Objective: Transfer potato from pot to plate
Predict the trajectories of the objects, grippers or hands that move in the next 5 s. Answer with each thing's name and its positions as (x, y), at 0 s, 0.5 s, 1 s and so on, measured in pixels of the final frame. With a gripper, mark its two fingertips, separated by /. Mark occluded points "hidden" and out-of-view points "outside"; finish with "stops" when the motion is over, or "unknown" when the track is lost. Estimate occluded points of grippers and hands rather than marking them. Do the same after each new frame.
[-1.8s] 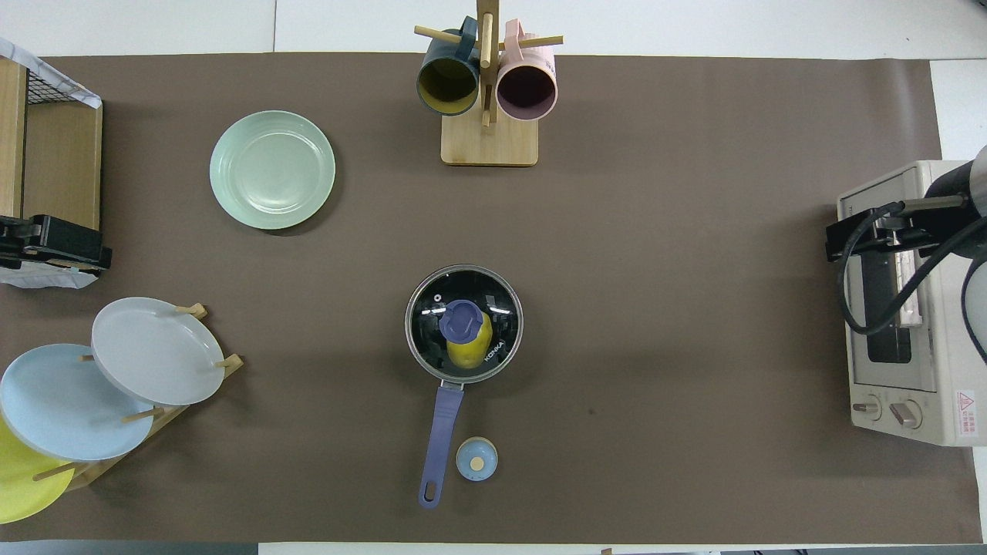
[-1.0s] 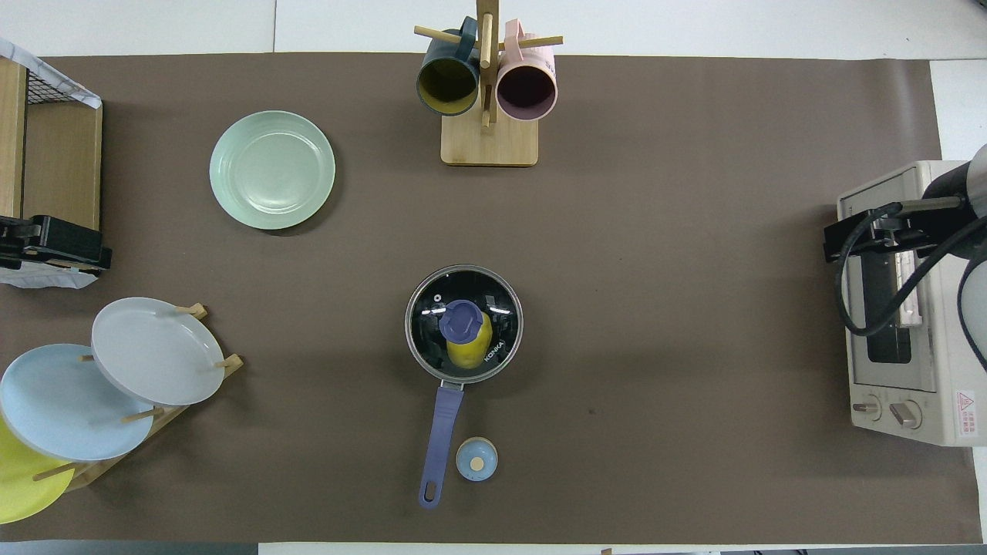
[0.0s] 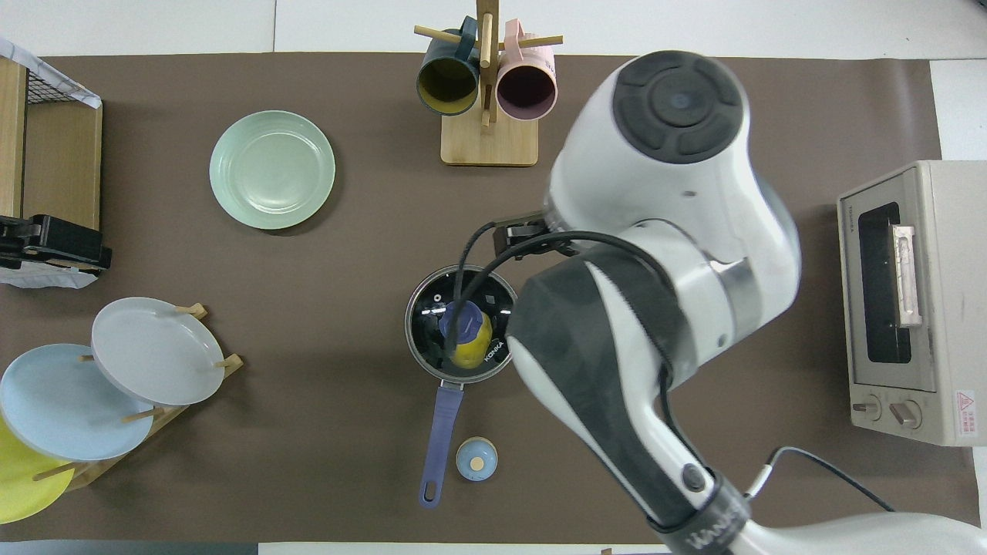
glass lid with blue knob: (464, 322) (464, 322) hidden (464, 322) (464, 322) (464, 322) (464, 316) (498, 278) (638, 245) (725, 249) (739, 273)
robot's left gripper: (101, 257)/(16, 258) (101, 257)/(16, 258) (101, 257)/(16, 258) (108, 257)/(24, 257) (108, 257)/(24, 257) (107, 252)/(23, 252) (106, 246)/(22, 246) (123, 241)/(39, 241) (250, 251)/(168, 262) (387, 275)/(312, 290) (476, 297)/(414, 301)
robot's right gripper: (592, 241)/(520, 252) (478, 281)/(411, 292) (486, 291)/(424, 305) (490, 303)/(429, 318) (491, 312)/(432, 327) (483, 316)/(440, 327) (481, 314)/(439, 324) (523, 264)/(479, 274) (667, 208)/(625, 223) (757, 228)/(723, 247) (760, 261)/(728, 281)

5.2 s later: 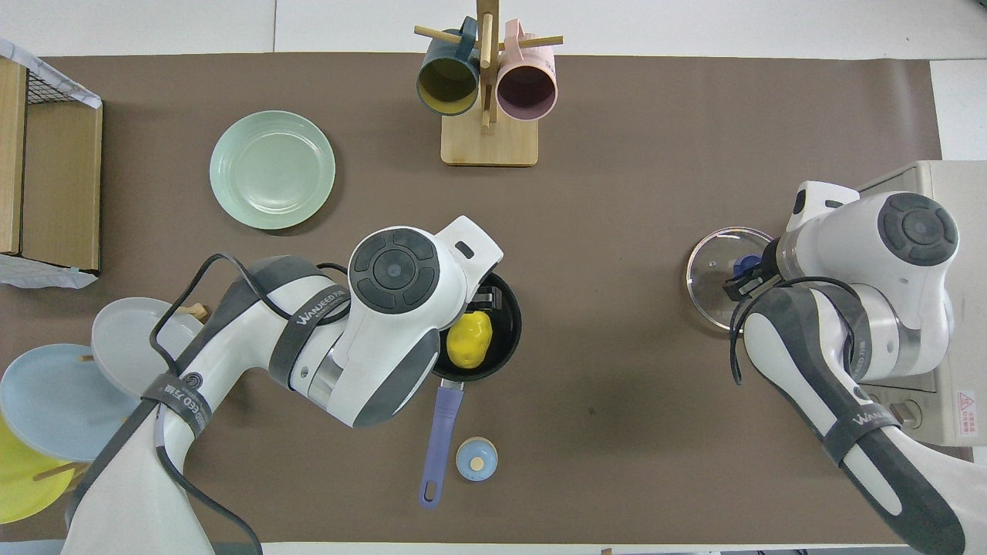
yellow potato: (469, 338) hidden (469, 338) (469, 337) (454, 324) (406, 288) (285, 217) (251, 196) (259, 189) (263, 185) (265, 180)
robot's left gripper: (479, 301)/(418, 302) (493, 335)/(436, 332) (498, 330)/(443, 327) (491, 327)/(454, 325) (476, 313)/(438, 312) (434, 265)/(389, 272) (277, 186)/(233, 193) (267, 169)/(228, 174) (279, 174)/(243, 178) (280, 170)/(244, 173) (265, 161)/(209, 166)
robot's right gripper: (763, 264)/(731, 285) (770, 269)/(738, 290) (780, 263)/(738, 291) (829, 233)/(766, 258) (893, 254)/(815, 273) (899, 262)/(819, 278) (909, 272)/(829, 287) (910, 272)/(829, 287) (912, 270)/(831, 283) (911, 263)/(832, 276) (917, 260)/(837, 272)

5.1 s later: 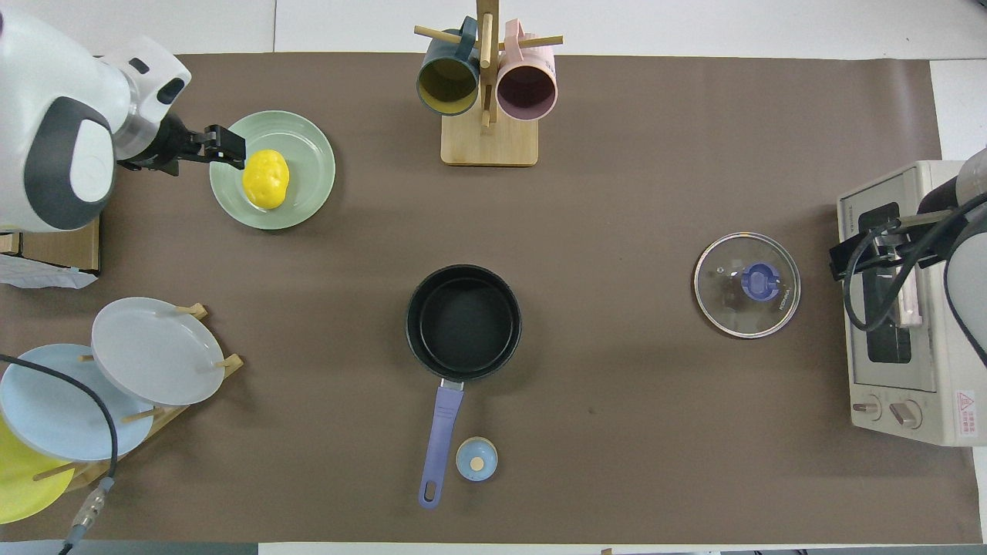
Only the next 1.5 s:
robot's left gripper: (240, 160)/(180, 166) (105, 209)/(24, 222) (123, 264)/(40, 275) (115, 257)/(32, 265)

